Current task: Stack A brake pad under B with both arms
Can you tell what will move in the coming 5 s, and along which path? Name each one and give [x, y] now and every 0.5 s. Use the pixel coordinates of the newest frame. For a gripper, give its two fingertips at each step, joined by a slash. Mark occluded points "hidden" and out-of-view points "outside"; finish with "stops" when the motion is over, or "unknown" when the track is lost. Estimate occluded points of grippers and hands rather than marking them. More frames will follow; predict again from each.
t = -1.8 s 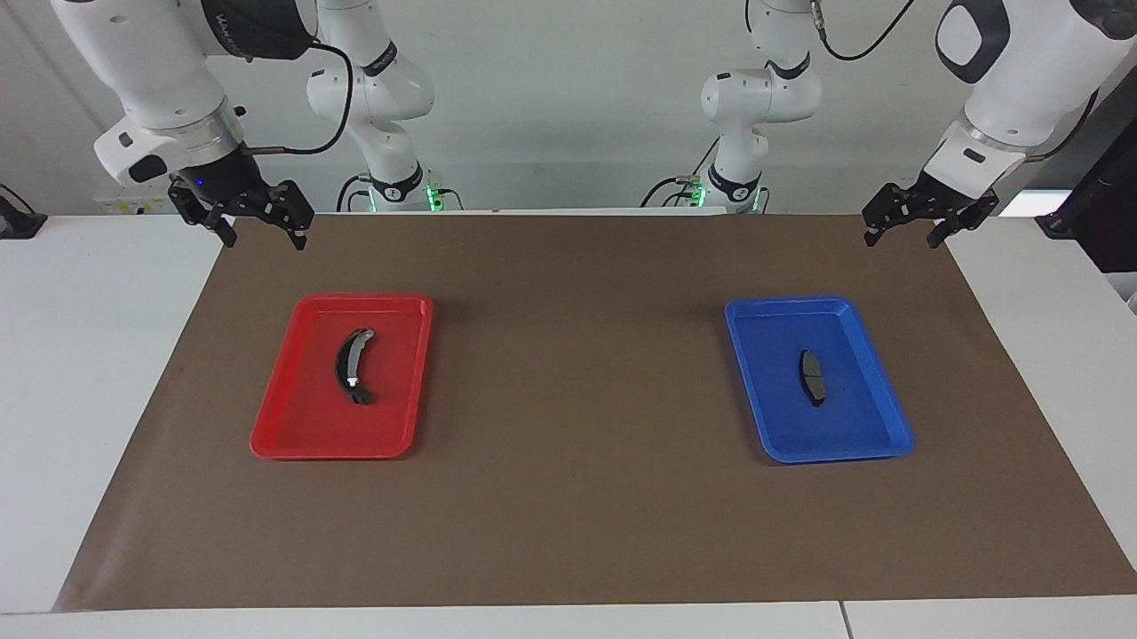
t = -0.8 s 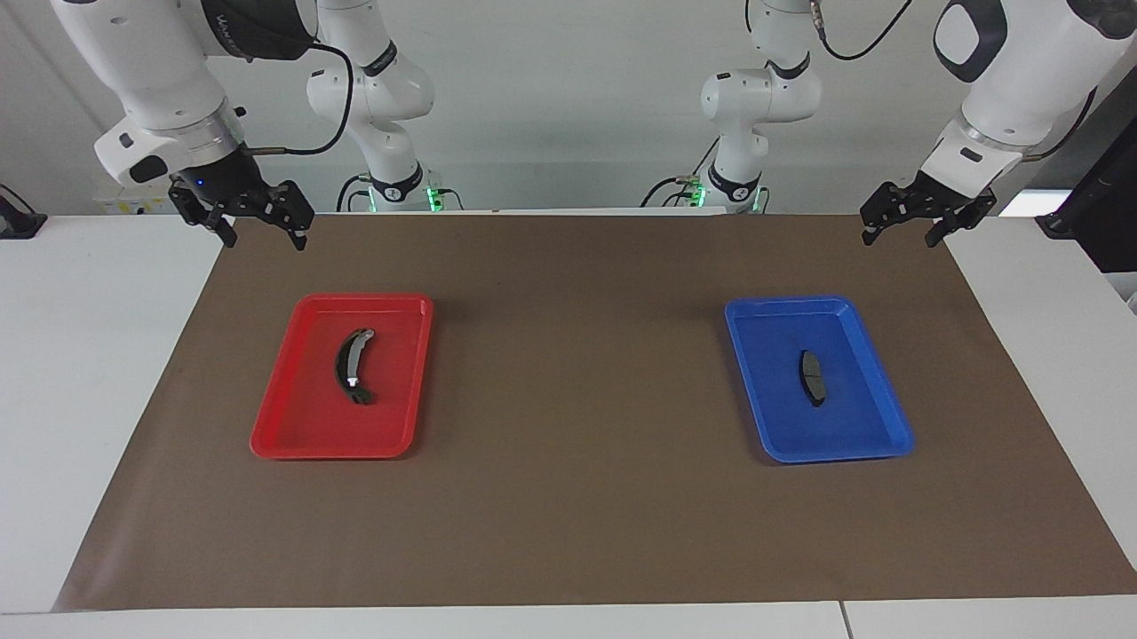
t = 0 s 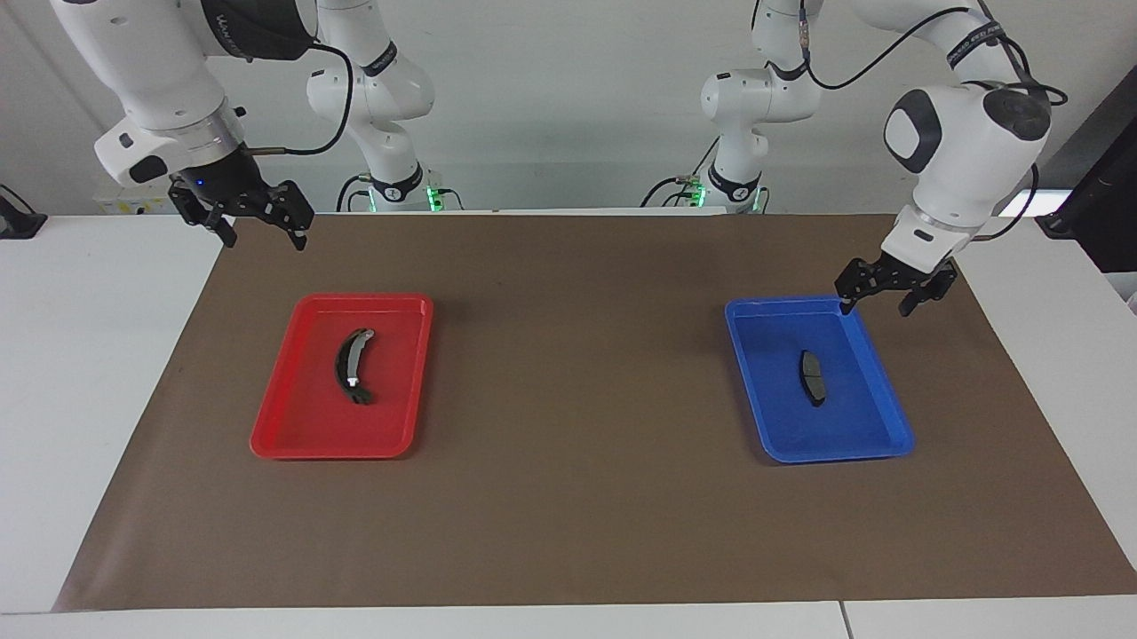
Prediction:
small dark flat brake pad: [812, 376] [812, 376] [812, 376] [812, 376] [811, 376] [786, 375] [699, 379] [628, 390] [613, 392] [598, 395] [593, 396]
curved black and grey brake shoe: [353, 366] [353, 366] [353, 366] [353, 366] [353, 366] [353, 366] [353, 366] [359, 364] [377, 359] [395, 355] [458, 359]
robot's left gripper: [852, 307]/[907, 308] [818, 358]/[870, 359] [797, 365]/[845, 369] [791, 375]/[832, 379] [805, 374]/[825, 376] [785, 370]/[805, 372] [691, 369]/[711, 370] [605, 389]/[625, 389] [579, 390]/[612, 392] [592, 377]/[642, 378] [709, 332]/[763, 331]
robot's right gripper: [233, 241]/[298, 244] [232, 241]/[297, 245] [262, 283]/[321, 285] [304, 347]/[357, 341] [318, 364]/[367, 356] [324, 368]/[370, 361] [338, 369]/[360, 366] [335, 368]/[357, 367] [324, 357]/[348, 356] [364, 351]/[388, 351] [445, 351]/[468, 354]

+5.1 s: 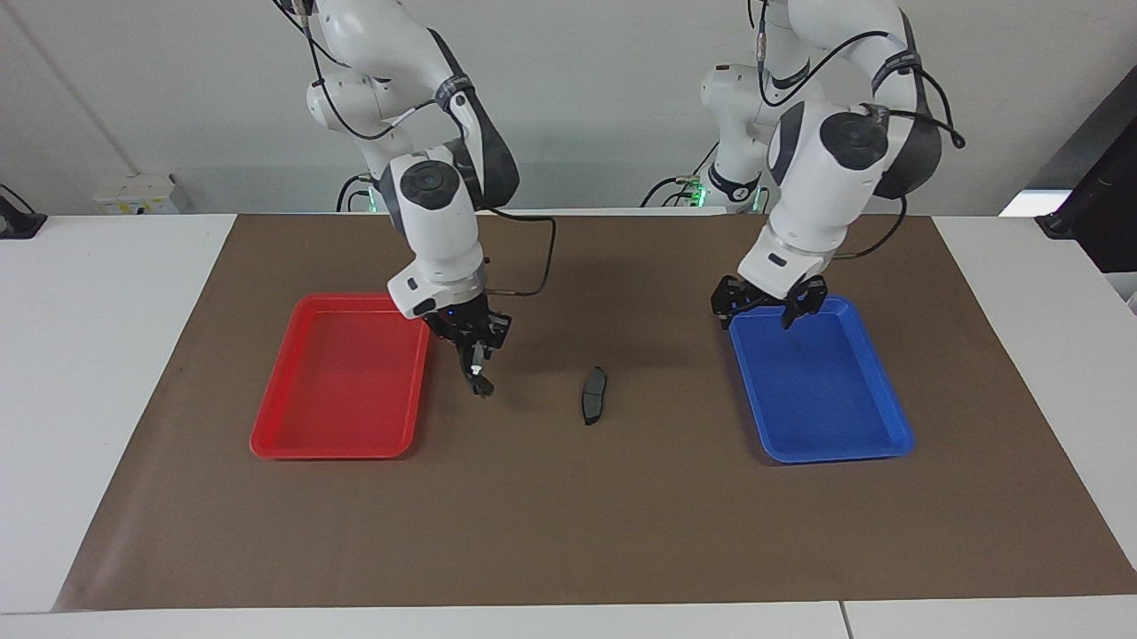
curved black and grey brake shoe: [474, 360] [543, 384] [580, 387] [588, 387] stops
robot's left gripper: [733, 324]/[789, 323] [812, 294]/[869, 295] [872, 264]/[932, 266] [895, 251]/[955, 254] stops
robot's right gripper: [465, 352]/[488, 357] [539, 379]/[561, 384] [567, 384]/[589, 388] [572, 384]/[594, 387] [573, 386]/[594, 389] [571, 385]/[592, 389] [571, 388]/[593, 391] [570, 390]/[592, 393] [563, 387]/[602, 394] [510, 382]/[561, 393] [348, 331]/[407, 343]

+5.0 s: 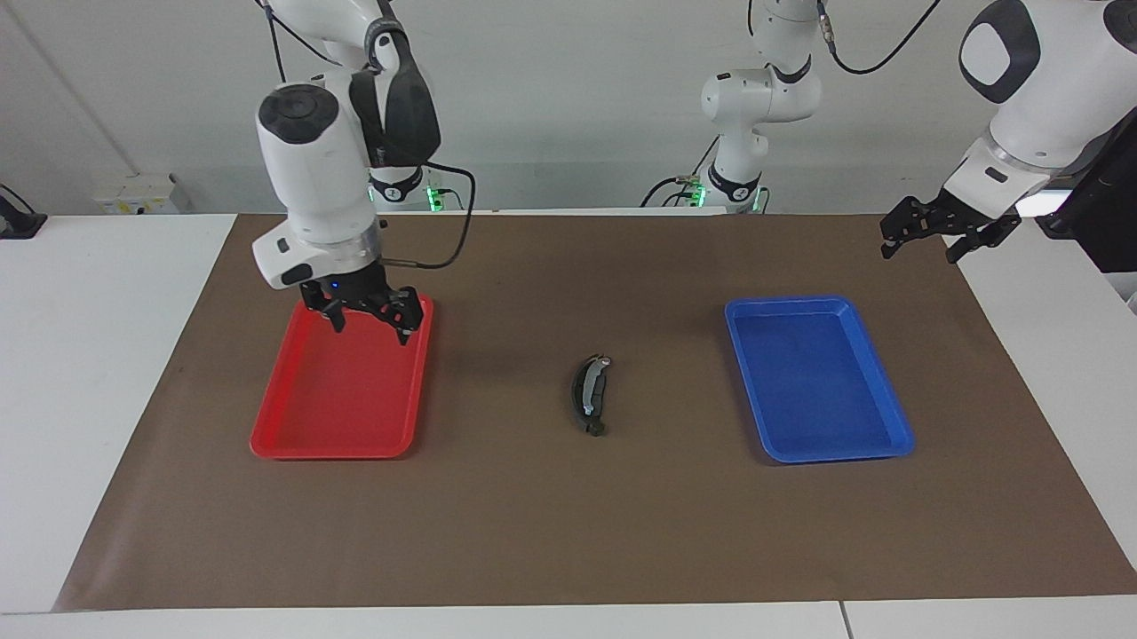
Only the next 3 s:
robot's right gripper: [342, 328]/[401, 340] [254, 273]/[315, 283] [237, 233]/[299, 242] stops

